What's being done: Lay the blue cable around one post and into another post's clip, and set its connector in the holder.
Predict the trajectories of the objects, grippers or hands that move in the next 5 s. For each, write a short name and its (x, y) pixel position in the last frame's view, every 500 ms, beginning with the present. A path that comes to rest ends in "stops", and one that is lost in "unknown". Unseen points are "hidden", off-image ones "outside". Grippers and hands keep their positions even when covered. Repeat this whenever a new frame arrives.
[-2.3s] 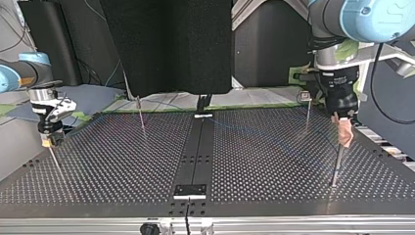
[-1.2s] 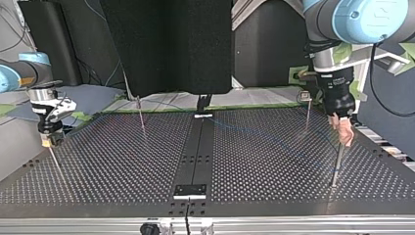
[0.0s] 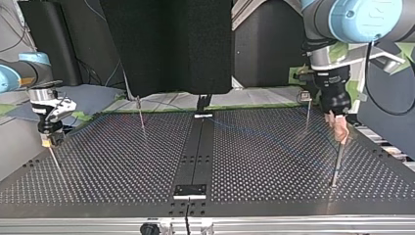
robot's left gripper: (336, 122) (297, 112) (273, 100) (250, 77) (237, 53) (228, 42) (203, 43) (200, 46) (206, 57) (209, 63) (209, 68)

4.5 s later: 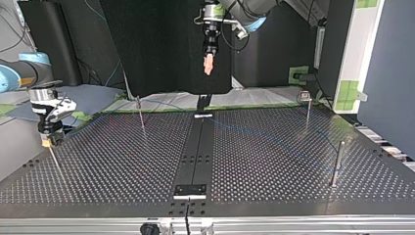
robot's left gripper: (209, 63) (209, 68) (215, 68) stops

